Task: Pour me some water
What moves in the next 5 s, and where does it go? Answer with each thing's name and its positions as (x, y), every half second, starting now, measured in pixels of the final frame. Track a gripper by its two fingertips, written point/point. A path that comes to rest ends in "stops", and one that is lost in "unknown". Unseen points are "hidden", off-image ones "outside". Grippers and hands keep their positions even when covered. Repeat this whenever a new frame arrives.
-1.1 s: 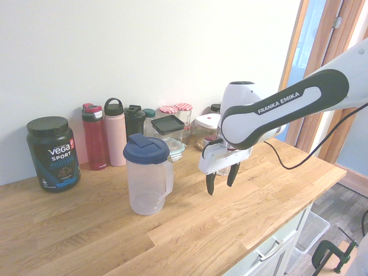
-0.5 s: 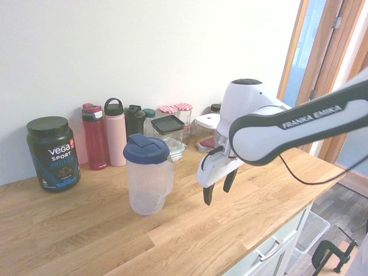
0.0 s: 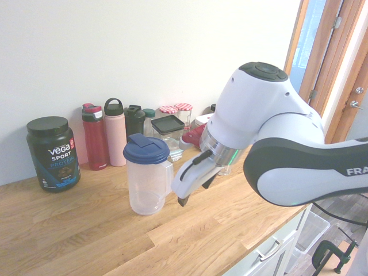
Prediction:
clear pitcher with blue lid: (148, 175) (148, 175) (148, 175) (148, 175) (153, 176) (183, 174) (241, 169) (282, 158) (278, 143) (275, 143) (270, 145)
robot gripper: (183, 206)/(205, 188) (161, 190)/(183, 176) (157, 190)/(174, 179) (160, 184)/(172, 174) (168, 181)/(176, 175) (197, 178)/(205, 173) (258, 168)/(264, 164) (302, 154)/(305, 151) (295, 136)/(298, 134) (284, 130)/(288, 127) (275, 130)/(279, 127)

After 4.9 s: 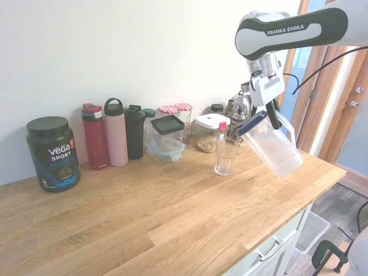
clear pitcher with blue lid: (270, 144) (269, 149) (272, 150) (280, 150) (289, 155) (285, 150) (255, 150) (201, 168) (172, 174) (157, 175) (152, 175)
robot gripper: (277, 129)/(281, 126) (272, 135)/(276, 131) (279, 137)/(282, 134) (292, 142)/(296, 138) (305, 153)/(308, 150) (302, 152)/(305, 150) (272, 152)/(276, 149) (218, 172)/(225, 168) (185, 180)/(193, 174) (170, 181)/(178, 175) (165, 181)/(173, 176)

